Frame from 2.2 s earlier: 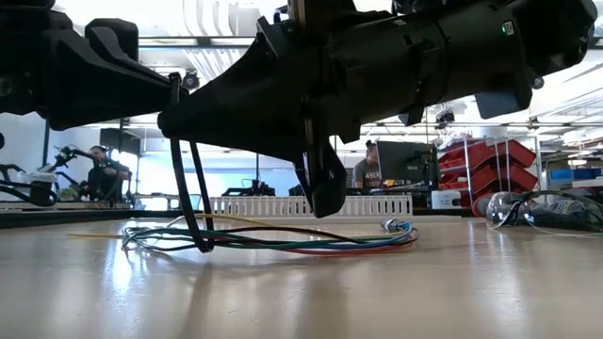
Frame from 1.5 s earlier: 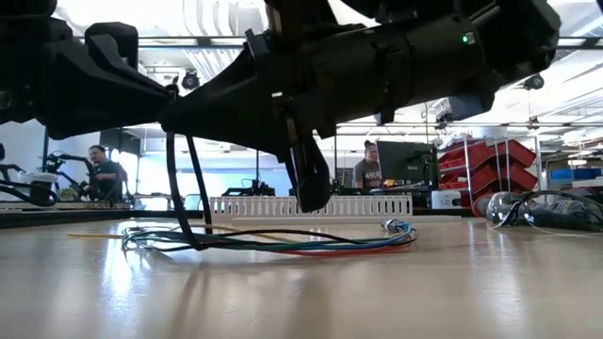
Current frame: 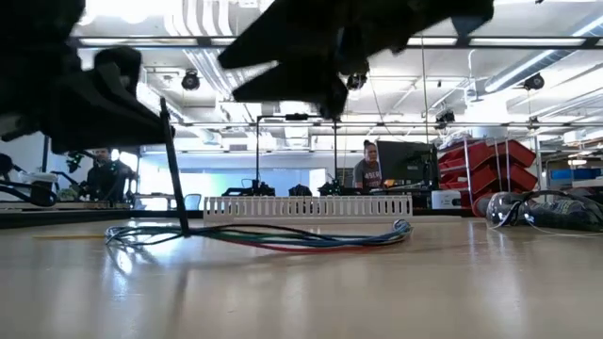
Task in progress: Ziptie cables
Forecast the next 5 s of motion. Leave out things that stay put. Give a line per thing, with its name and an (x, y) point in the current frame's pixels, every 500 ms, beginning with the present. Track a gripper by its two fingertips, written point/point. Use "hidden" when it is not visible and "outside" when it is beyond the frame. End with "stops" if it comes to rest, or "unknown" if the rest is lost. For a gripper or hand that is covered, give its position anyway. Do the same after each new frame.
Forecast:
multicolored cable bundle: (257, 238) (256, 239) (254, 237) (265, 234) (272, 200) (252, 226) (245, 236) (245, 236) (242, 241) stops
black zip tie: (176, 169) (178, 176) (168, 169) (194, 192) (158, 195) (133, 179) (128, 179) (128, 176) (122, 186) (126, 194) (138, 200)
left gripper: (171, 138)/(173, 129) (195, 138)/(198, 131) (191, 128)/(198, 119) (187, 157)/(196, 149) (187, 158)/(195, 149) (176, 139)/(185, 131) (173, 140)/(182, 133) (173, 137)/(183, 131) (166, 148)/(175, 141) (169, 151)/(177, 139) (180, 146)/(185, 128)
right gripper: (233, 95)/(220, 62) (265, 194)/(260, 187) (303, 251)/(292, 245) (362, 239)/(352, 232) (352, 189)/(342, 182) (334, 174)/(316, 173) (267, 129)/(259, 123) (192, 79)/(187, 69) (173, 117)/(164, 99) (202, 144)/(191, 124) (253, 148)/(244, 133)

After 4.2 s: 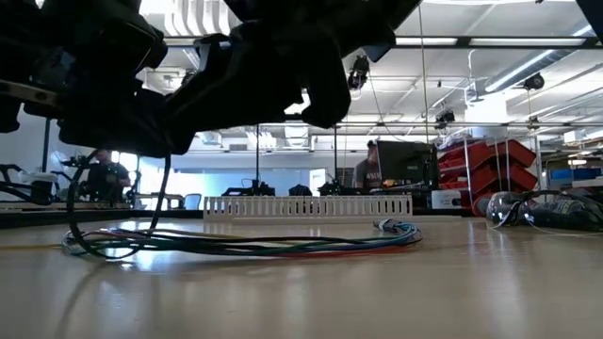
black zip tie: (120, 191) (131, 196) (142, 202) (154, 207) stops
left gripper: (162, 153)/(171, 146) (173, 149)/(180, 135) (184, 145)/(188, 123) (195, 140)/(197, 112) (153, 147)/(172, 122) (110, 153)/(147, 133) (141, 170)/(182, 152) (167, 172)/(214, 146) (223, 128)/(252, 80) (285, 68)/(283, 0) outside
right gripper: (171, 141)/(160, 119) (223, 145)/(212, 128) (274, 149)/(264, 137) (325, 153)/(317, 146) (326, 133)/(311, 126) (328, 112)/(305, 106) (400, 133)/(366, 128) (431, 141)/(391, 137) (434, 142)/(394, 138) (435, 146)/(398, 143) (435, 145)/(402, 142)

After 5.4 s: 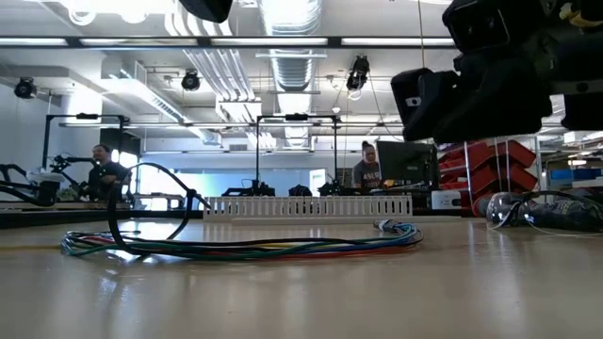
black zip tie: (154, 207) (154, 207) (154, 207) (154, 207) (154, 207) (154, 207) (154, 207) (159, 206) (173, 204) (168, 205) (138, 207)
left gripper: outside (328, 23)/(330, 0) (302, 95)/(342, 30) (168, 146)/(206, 121) (172, 175)/(219, 155) (180, 207)/(218, 194) (186, 213)/(220, 201) (199, 207)/(227, 197) (227, 195)/(243, 187) (233, 190)/(244, 182) (217, 202)/(228, 195)
right gripper: (435, 139)/(404, 137) (431, 121)/(399, 119) (413, 106)/(388, 104) (391, 102)/(368, 98) (391, 121)/(363, 115) (390, 121)/(364, 116) (395, 117)/(366, 113) (383, 117)/(355, 113) (342, 126)/(322, 120) (283, 150)/(267, 145) (233, 175)/(224, 169)

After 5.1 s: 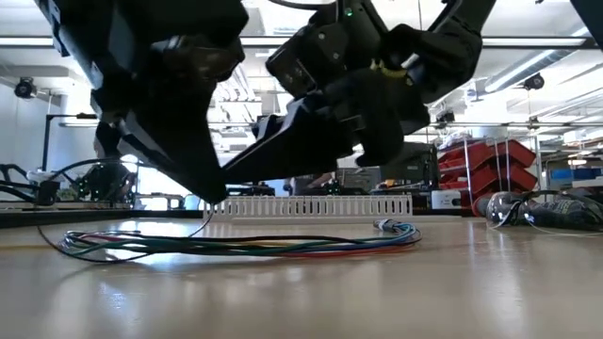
multicolored cable bundle: (240, 244) (235, 242) (231, 238) (231, 239) (231, 239) (231, 239) (231, 240) (230, 240) (222, 238) (207, 231) (191, 238)
black zip tie: (132, 207) (88, 206) (92, 202) (95, 202) (96, 202) (96, 202) (95, 202) (93, 201) (116, 189) (179, 164) (164, 192)
left gripper: (214, 204)/(224, 198) (176, 203)/(187, 198) (172, 187)/(183, 180) (171, 183)/(183, 176) (171, 183)/(183, 176) (171, 183)/(182, 176) (170, 183)/(181, 176) (163, 183)/(173, 176) (142, 186)/(152, 179) (114, 193)/(125, 183) (73, 212)/(83, 205)
right gripper: (224, 180)/(217, 173) (196, 186)/(190, 181) (192, 188)/(186, 181) (200, 185)/(194, 179) (197, 188)/(191, 181) (191, 185)/(185, 177) (186, 174)/(181, 165) (191, 166)/(186, 158) (229, 159)/(223, 152) (293, 151)/(287, 145) (324, 168)/(307, 166)

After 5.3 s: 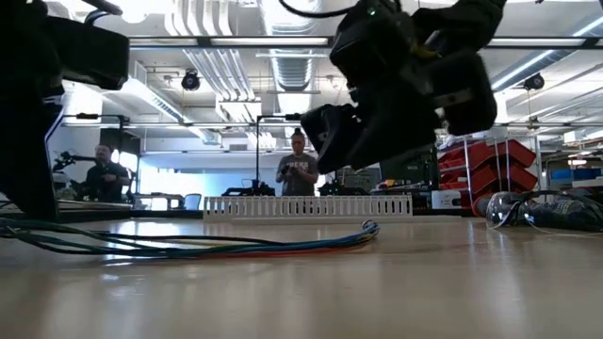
multicolored cable bundle: (181, 245) (170, 248) (173, 249) (176, 250) (179, 250) (189, 253) (199, 256) (203, 257) (221, 267) (221, 267) (243, 270)
black zip tie: (141, 213) (127, 224) (127, 225) (127, 225) (127, 226) (129, 228) (131, 229) (132, 230) (132, 230) (138, 231) (137, 248)
left gripper: (43, 228)/(56, 222) (4, 234)/(16, 229) (3, 235)/(15, 230) (3, 235)/(14, 231) (2, 235)/(12, 232) (1, 237)/(8, 233) (0, 239)/(3, 234) (0, 239)/(1, 234) (0, 239)/(1, 234) (0, 242)/(4, 238) (0, 249)/(0, 245)
right gripper: (352, 168)/(320, 171) (351, 241)/(329, 232) (344, 227)/(327, 218) (337, 212)/(324, 205) (330, 198)/(322, 192) (347, 182)/(340, 176) (365, 166)/(358, 160) (314, 230)/(306, 221) (324, 199)/(315, 189) (396, 238)/(387, 234) (488, 221)/(478, 216)

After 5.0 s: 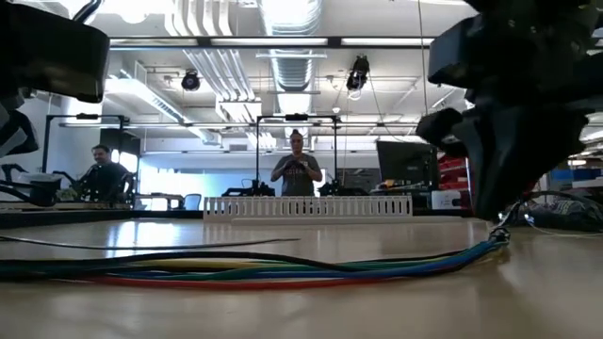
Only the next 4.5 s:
multicolored cable bundle: (243, 270) (264, 274) (281, 276) (281, 276) (279, 275) (272, 273) (272, 269) (289, 273) (300, 276) (300, 275)
black zip tie: (137, 248) (134, 249) (130, 249) (130, 249) (130, 248) (127, 248) (133, 237) stops
left gripper: (0, 249)/(0, 245) outside outside outside outside outside (0, 252)/(11, 248) (2, 251)/(14, 246) stops
right gripper: (488, 221)/(478, 216) (509, 247)/(497, 241) (509, 133)/(498, 128) outside outside (449, 259)/(409, 247) (446, 253)/(424, 239) (492, 228)/(428, 218) (400, 184)/(337, 185) (206, 306)/(213, 260)

